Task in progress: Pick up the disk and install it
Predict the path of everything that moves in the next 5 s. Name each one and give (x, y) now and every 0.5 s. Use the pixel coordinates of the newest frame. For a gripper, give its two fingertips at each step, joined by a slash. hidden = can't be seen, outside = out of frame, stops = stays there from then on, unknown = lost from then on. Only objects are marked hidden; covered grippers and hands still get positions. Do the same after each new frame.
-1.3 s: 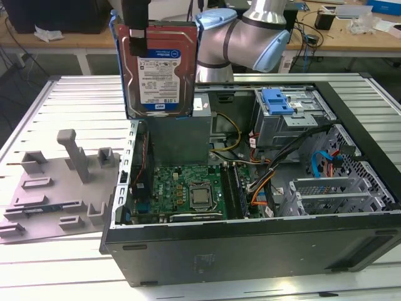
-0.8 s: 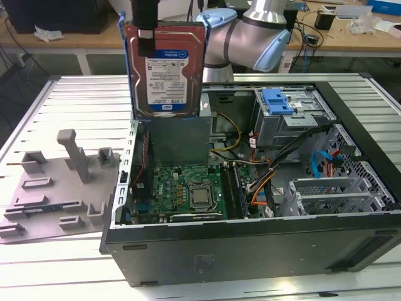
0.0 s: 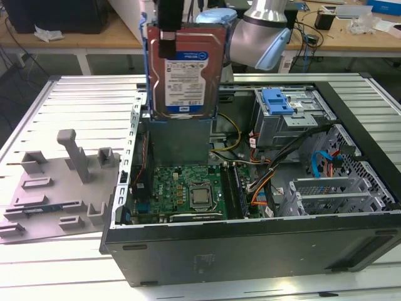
hard drive in blue caddy: (184, 71) (197, 76) (211, 80) (225, 84) (239, 89) (255, 97) (271, 105) (285, 109) stops
gripper: (166, 50)/(168, 59) (179, 51)/(182, 60) (193, 53)/(197, 62) (206, 58)/(210, 68) (218, 63)/(223, 74) (236, 71)/(242, 82) (252, 78)/(260, 90) (264, 82)/(272, 94) stops

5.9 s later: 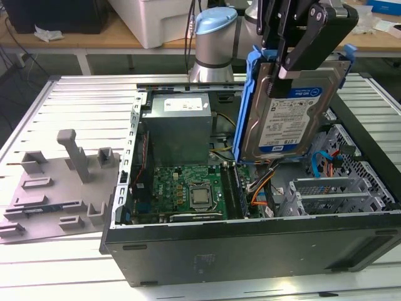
hard drive in blue caddy: (290, 108) (292, 110) (295, 111) (299, 113) (302, 114) (305, 116) (307, 117) (309, 119) (310, 121) (317, 124) (324, 126)
gripper: (268, 82)/(276, 95) (270, 84)/(279, 96) (272, 84)/(281, 97) (275, 86)/(284, 100) (279, 86)/(288, 101) (284, 87)/(293, 102) (284, 87)/(293, 102) (284, 88)/(293, 102) (288, 92)/(297, 107) (295, 95)/(305, 110) (303, 97)/(313, 112)

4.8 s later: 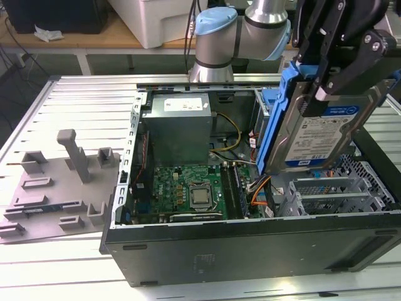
hard drive in blue caddy: (321, 126) (328, 126) (337, 127) (346, 129) (353, 132) (360, 135) (363, 137) (365, 139) (365, 141) stops
gripper: (300, 96)/(310, 112) (307, 97)/(318, 112) (316, 97)/(327, 113) (327, 99)/(338, 115) (335, 102)/(347, 118) (345, 104)/(357, 120) (349, 106)/(362, 122) (353, 108)/(366, 124) (352, 111)/(364, 127) (352, 113)/(364, 129) (351, 114)/(363, 130)

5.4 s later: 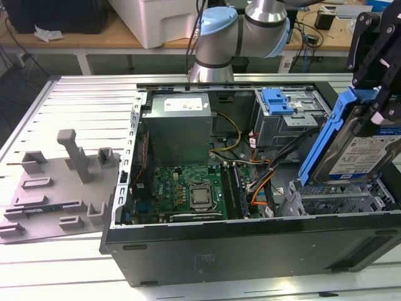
hard drive in blue caddy: (363, 143) (362, 144) (361, 144) (361, 145) (360, 146) (359, 147) (358, 147) (357, 148) stops
gripper: (349, 114)/(361, 130) (349, 114)/(360, 130) (349, 116)/(360, 132) (348, 117)/(359, 133) (346, 118)/(357, 134) (346, 119)/(356, 134) (345, 120)/(356, 135) (345, 120)/(355, 136) stops

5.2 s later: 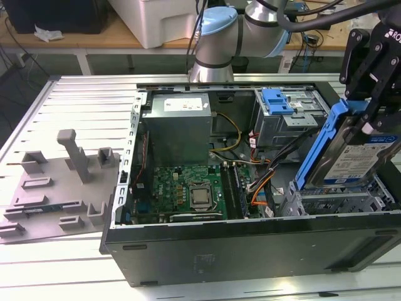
hard drive in blue caddy: (355, 150) (354, 151) (354, 152) (353, 153) (353, 153) (352, 155) (352, 155) (351, 156) stops
gripper: (343, 123)/(354, 138) (343, 124)/(353, 139) (342, 124)/(353, 140) (342, 125)/(352, 141) (342, 126)/(352, 141) (341, 127)/(351, 142) (341, 128)/(351, 143) (340, 129)/(351, 144) stops

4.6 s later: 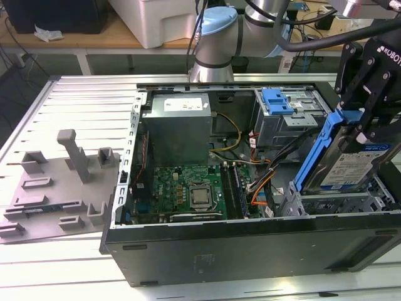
hard drive in blue caddy: (349, 158) (349, 158) (349, 158) (349, 159) (348, 159) (348, 160) (347, 161) (346, 163) (344, 165) stops
gripper: (339, 131)/(349, 146) (339, 131)/(349, 146) (339, 131)/(350, 146) (339, 132)/(349, 147) (339, 132)/(349, 148) (338, 133)/(348, 148) (338, 134)/(348, 149) (337, 135)/(347, 150) (335, 139)/(345, 154) stops

